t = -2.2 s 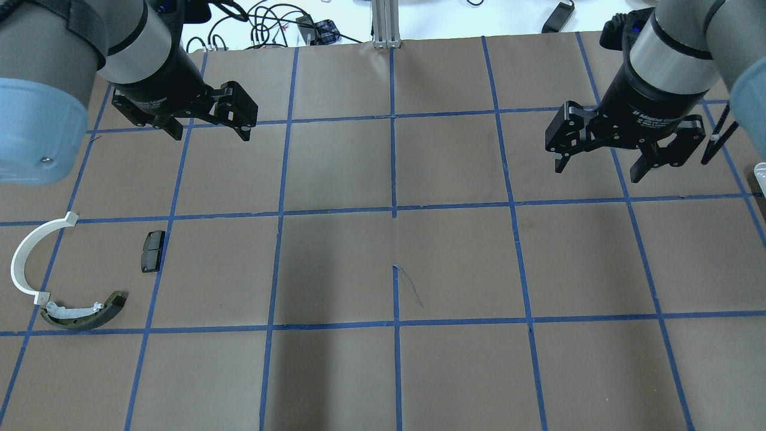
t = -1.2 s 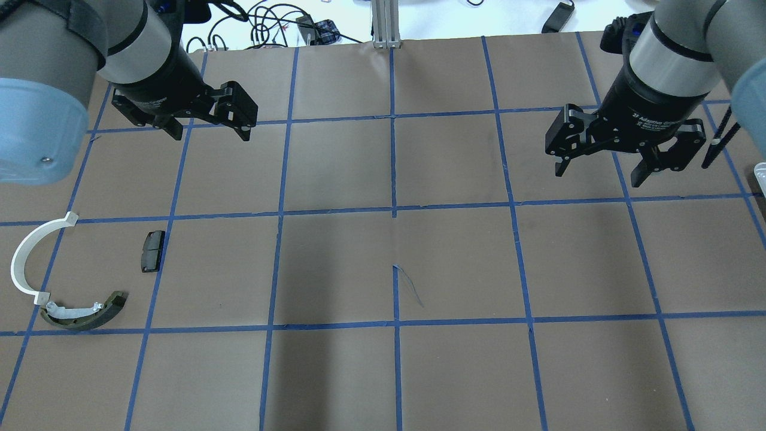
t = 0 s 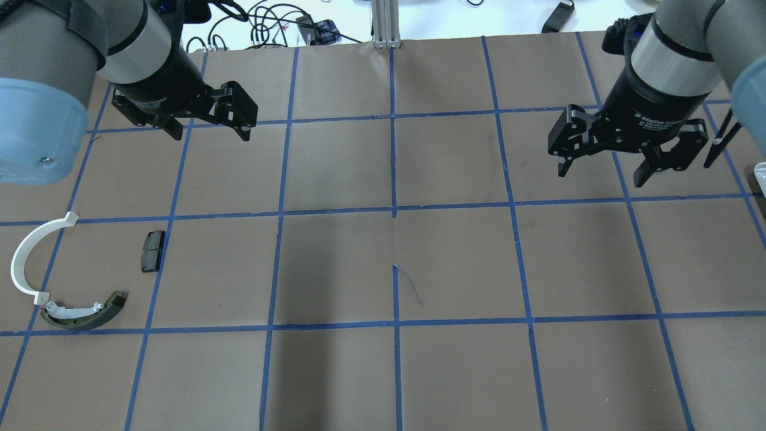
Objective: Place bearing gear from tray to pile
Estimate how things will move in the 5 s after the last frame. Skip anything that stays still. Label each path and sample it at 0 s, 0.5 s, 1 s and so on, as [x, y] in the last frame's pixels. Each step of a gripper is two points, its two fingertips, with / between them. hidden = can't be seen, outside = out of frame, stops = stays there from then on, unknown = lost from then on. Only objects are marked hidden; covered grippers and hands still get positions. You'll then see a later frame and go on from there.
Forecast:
robot's right gripper: [564, 171]/[634, 181] [605, 158]/[676, 171] [718, 160]/outside outside outside outside outside outside outside outside outside

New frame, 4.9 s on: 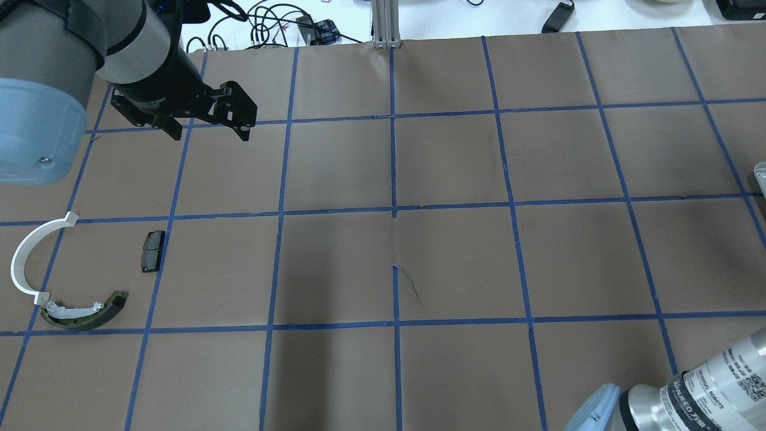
small black bearing gear: hidden hidden hidden hidden hidden [408, 182] [390, 205] [368, 234] [359, 245] stops
robot's left gripper: [184, 135]/[245, 135] [183, 135]/[245, 135] [184, 135]/[245, 135] [185, 138]/[246, 138] [185, 138]/[246, 139] [185, 139]/[246, 139] [185, 139]/[246, 139] [187, 141]/[248, 142] [203, 170]/[259, 169] [241, 209]/[289, 204] [308, 234]/[353, 231]
robot's right gripper: outside outside outside [667, 121]/[680, 122] [512, 130]/[525, 131] [416, 172]/[428, 173] [373, 213]/[384, 214] [361, 241]/[372, 242] [359, 215]/[394, 217] [449, 150]/[495, 149] [578, 135]/[621, 125]

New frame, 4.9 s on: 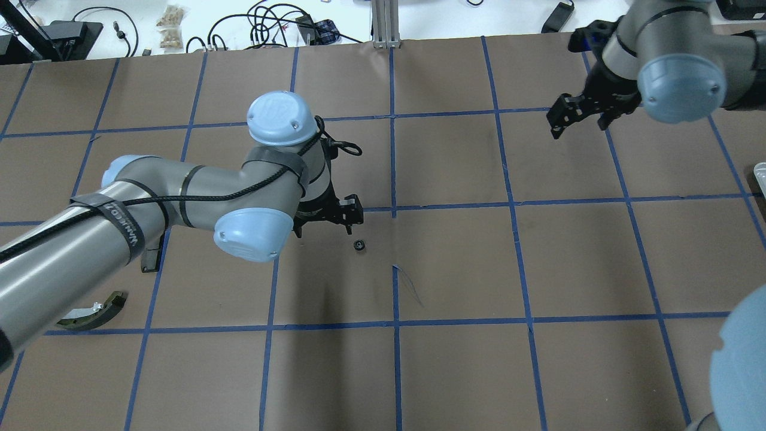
small black bearing gear: [359, 245] [359, 245] [359, 245] [359, 245] [358, 243] [358, 241] [318, 215] [228, 203] [152, 215] [131, 233] [128, 244]
robot's left gripper: [302, 233]/[347, 229] [332, 245]/[375, 244] [337, 254]/[378, 253] [340, 250]/[381, 247] [349, 250]/[372, 248] [353, 243]/[366, 242] [314, 220]/[328, 218] [227, 208]/[241, 206] [149, 222]/[163, 222] [116, 236]/[129, 236] [111, 237]/[135, 239]
robot's right gripper: [561, 134]/[604, 126] [680, 149]/[715, 128] outside outside outside outside outside outside outside outside [666, 151]/[669, 147]

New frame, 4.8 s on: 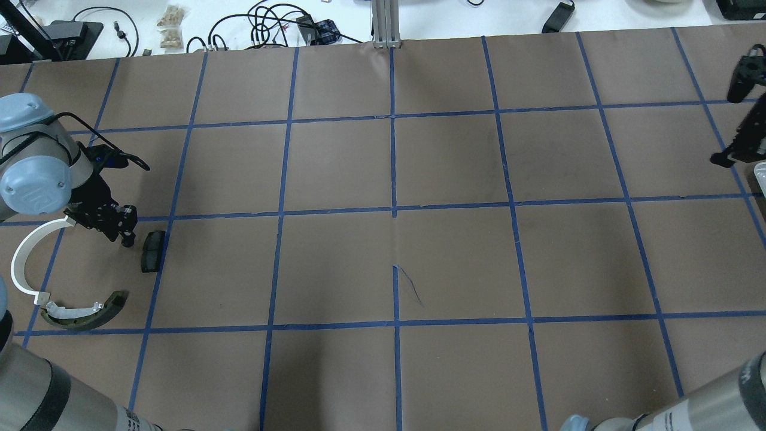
small black bearing gear: hidden hidden [465, 178] [417, 204] [369, 231] [352, 237] stops
robot's left gripper: [118, 239]/[131, 240] [98, 229]/[137, 232] [90, 218]/[131, 221] [108, 211]/[154, 209] [167, 208]/[214, 202] [191, 212]/[238, 204] [256, 212]/[301, 201] [323, 225]/[365, 216] [332, 235]/[372, 229] [332, 239]/[372, 234] [342, 240]/[362, 238]
robot's right gripper: [728, 163]/[729, 158] [578, 147]/[582, 143] [463, 179]/[469, 177] [402, 219]/[408, 217] [365, 232]/[371, 230] [353, 229]/[387, 218] [413, 185]/[456, 181] [500, 154]/[549, 160] [558, 140]/[618, 147] [563, 121]/[626, 131] [564, 139]/[629, 146]

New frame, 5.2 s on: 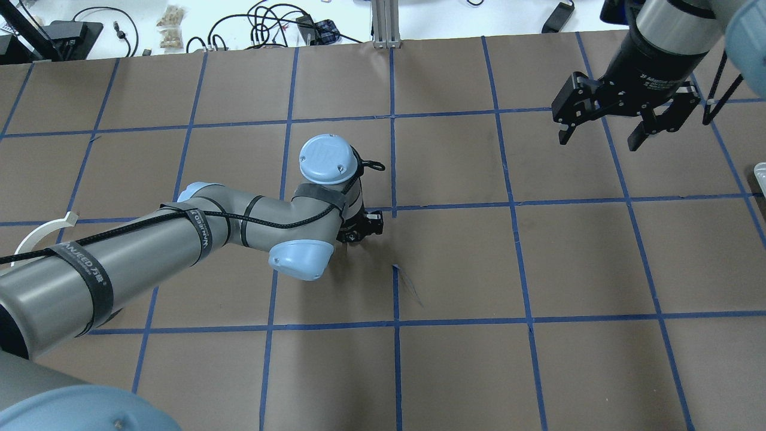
small black bearing gear: [352, 237] [300, 218] [204, 211] [135, 224] [110, 234] [110, 236] [115, 241] stops
robot's left gripper: [343, 238]/[356, 236] [300, 220]/[313, 217] [198, 215]/[212, 214] [129, 227]/[141, 228] [105, 236]/[117, 238] [95, 234]/[114, 237] [72, 219]/[114, 223] [76, 188]/[128, 187] [106, 158]/[168, 153] [142, 139]/[207, 135] [159, 132]/[222, 132]
robot's right gripper: [561, 142]/[625, 147] [537, 159]/[601, 166] [541, 166]/[606, 172] [546, 165]/[612, 171] stops

